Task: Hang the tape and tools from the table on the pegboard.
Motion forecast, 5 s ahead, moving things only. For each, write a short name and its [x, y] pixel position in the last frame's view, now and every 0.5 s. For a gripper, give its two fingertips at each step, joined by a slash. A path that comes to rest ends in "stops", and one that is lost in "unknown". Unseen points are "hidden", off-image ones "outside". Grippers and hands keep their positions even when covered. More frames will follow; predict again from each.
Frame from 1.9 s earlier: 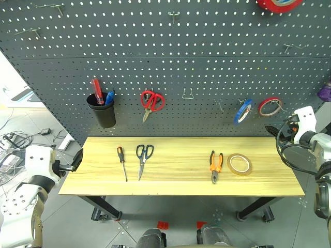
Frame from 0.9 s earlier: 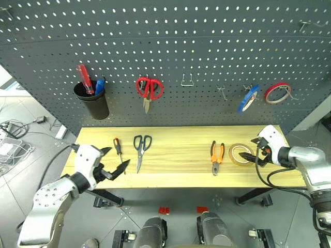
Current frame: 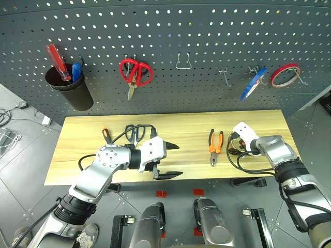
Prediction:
yellow tape roll: [240, 144] [247, 132] [231, 95] [214, 81] [210, 80] [210, 80] [207, 80] [207, 80] [203, 81] [200, 81] [204, 81]
orange-handled pliers: [215, 147] [215, 146] [211, 144] [210, 143] [208, 143] [205, 142] [204, 142] [204, 141] [201, 139] [196, 132] [173, 86]
blue-handled scissors: [134, 141] [133, 141] [130, 142] [128, 143] [126, 144] [124, 144] stops
orange and black screwdriver: [109, 144] [109, 144] [107, 145] [105, 147] [102, 148] [99, 150] stops
left gripper: [183, 173]/[180, 148] [185, 173]/[181, 148] [184, 154]/[176, 129] [178, 139]/[167, 117] [164, 147]/[156, 125] [148, 161]/[143, 138] [145, 164]/[140, 141] [144, 163]/[139, 141] [145, 163]/[140, 141] [144, 158]/[135, 137] [142, 146]/[127, 128]
right gripper: [228, 150]/[238, 142] [238, 137]/[243, 134] [215, 107]/[221, 103] [202, 97]/[214, 89] [200, 109]/[215, 104] [200, 124]/[215, 123] [198, 125]/[214, 125] [197, 132]/[212, 131] [195, 140]/[205, 138] [191, 135]/[199, 133] [166, 94]/[180, 89]

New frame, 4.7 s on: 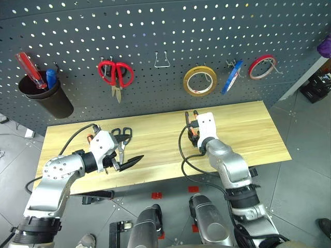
yellow tape roll: [200, 81] [206, 82] [210, 80] [218, 79] [217, 79] [218, 79] [220, 80] [220, 79] [220, 79] [221, 79] [216, 78]
orange-handled pliers: [193, 128] [159, 58] [152, 16] [149, 27] [168, 26] [174, 42] [180, 45] [182, 48] [183, 48] [181, 48] [178, 47]
blue-handled scissors: [122, 145] [124, 144] [123, 143] [128, 140] [130, 139] [129, 139] [130, 138] [131, 137] [131, 136] [129, 135] [132, 111]
orange and black screwdriver: [97, 151] [99, 149] [99, 149] [103, 145] [106, 144] [106, 144] [107, 143] hidden hidden [104, 140] hidden
left gripper: [144, 155]/[132, 135] [140, 139]/[123, 123] [149, 122]/[131, 106] [154, 113]/[133, 98] [154, 112]/[133, 96] [154, 111]/[132, 96] [147, 114]/[125, 103] [134, 133]/[110, 129] [132, 141]/[113, 138] [129, 143]/[118, 141] [130, 125]/[126, 123]
right gripper: [190, 131]/[198, 130] [151, 69]/[169, 62] [138, 14]/[160, 10] [143, 31]/[163, 21] [158, 27]/[181, 17] [167, 51]/[188, 42] [167, 67]/[191, 59] [154, 122]/[173, 109] [156, 139]/[168, 118] [160, 143]/[172, 122] [169, 127]/[183, 100]

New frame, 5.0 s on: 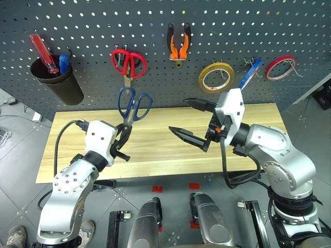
yellow tape roll: [216, 78] [214, 77] [212, 76] [220, 76] [218, 72] [218, 71] hidden [210, 82] [205, 84] [202, 86] [200, 92]
orange-handled pliers: [178, 47] [177, 45] [173, 45] [179, 44] [176, 38] [174, 38] [179, 42] [174, 48] [167, 53] [165, 56] [163, 66]
blue-handled scissors: [132, 111] [126, 73] [122, 73] [128, 71] [122, 68] [120, 68] [126, 69] [124, 75] [120, 79] [119, 83] [120, 91]
orange and black screwdriver: hidden [102, 144] [100, 145] [102, 140] [95, 139] [84, 142] [77, 98] [33, 43] [22, 32] [38, 63] [50, 80]
left gripper: [130, 125]/[126, 123] [125, 92]/[121, 91] [126, 112]/[96, 110] [102, 136]/[79, 135] [99, 135]/[86, 136] [87, 137]/[81, 137] [82, 95]/[75, 95] [38, 29]/[29, 29] [26, 24]/[16, 24] [40, 22]/[6, 34] [100, 84]/[63, 86]
right gripper: [169, 127]/[183, 100] [162, 120]/[176, 92] [155, 118]/[171, 90] [138, 138]/[150, 111] [132, 140]/[144, 114] [143, 131]/[155, 106] [159, 100]/[174, 76] [157, 85]/[175, 59] [149, 81]/[167, 53] [150, 91]/[166, 61] [165, 128]/[177, 104]

